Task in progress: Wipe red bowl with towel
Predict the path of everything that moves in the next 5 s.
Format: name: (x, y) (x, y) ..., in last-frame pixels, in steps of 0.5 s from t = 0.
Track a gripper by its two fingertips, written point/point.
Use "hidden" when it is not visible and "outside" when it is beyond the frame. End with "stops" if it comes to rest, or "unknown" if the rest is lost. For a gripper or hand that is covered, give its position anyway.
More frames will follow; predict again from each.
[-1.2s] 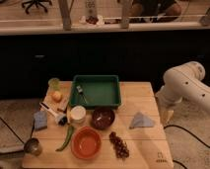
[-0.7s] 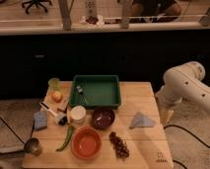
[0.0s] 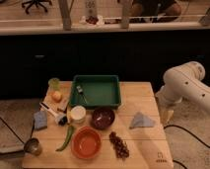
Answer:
robot's right gripper: (161, 120)/(155, 96) (161, 120)/(155, 96) (161, 120)/(155, 97) (161, 120)/(155, 96) (161, 120)/(155, 96) (161, 120)/(155, 97) (158, 125)/(152, 102) (156, 127)/(149, 104) (154, 128)/(146, 107) (153, 129)/(144, 108) (153, 131)/(143, 110)

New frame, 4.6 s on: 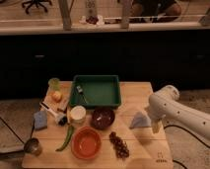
blue-gray folded towel: (142, 121) (141, 121) (141, 122) (140, 122) (140, 122) (139, 122) (139, 122) (139, 122) stops
robot's right gripper: (153, 130)/(144, 109) (153, 131)/(144, 111) (153, 131)/(143, 111) (153, 131)/(142, 112) (153, 131)/(142, 113) (153, 131)/(142, 113) (151, 128)/(144, 116) (151, 127)/(145, 117) (150, 124)/(147, 119) (148, 120)/(147, 119) (148, 122)/(144, 116)

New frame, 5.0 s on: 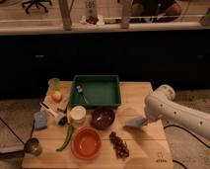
blue-gray folded towel: (137, 122) (132, 124) (127, 126) (122, 128) (117, 130) (113, 133) (108, 135) (103, 137) (98, 139) (93, 141) (88, 143)
robot's right gripper: (148, 122)/(144, 116) (144, 119)/(141, 116) (139, 120)/(134, 114) (129, 120)/(127, 118) (119, 122)/(118, 121) (111, 125)/(109, 123) (105, 127)/(103, 126) (102, 129)/(100, 128) (98, 131)/(96, 130) (97, 133)/(95, 131) (96, 133)/(94, 132)

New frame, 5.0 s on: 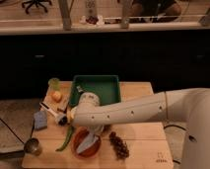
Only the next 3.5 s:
blue-gray folded towel: (88, 143) (88, 143) (88, 142) (88, 142) (87, 142) (87, 142) (85, 141) (84, 141)
robot's right gripper: (96, 133)/(94, 132) (95, 132)/(93, 131) (95, 132)/(93, 131) (95, 132)/(93, 131) (95, 132)/(93, 131) (94, 132)/(92, 131) (90, 129)/(87, 129) (85, 132)/(83, 132)

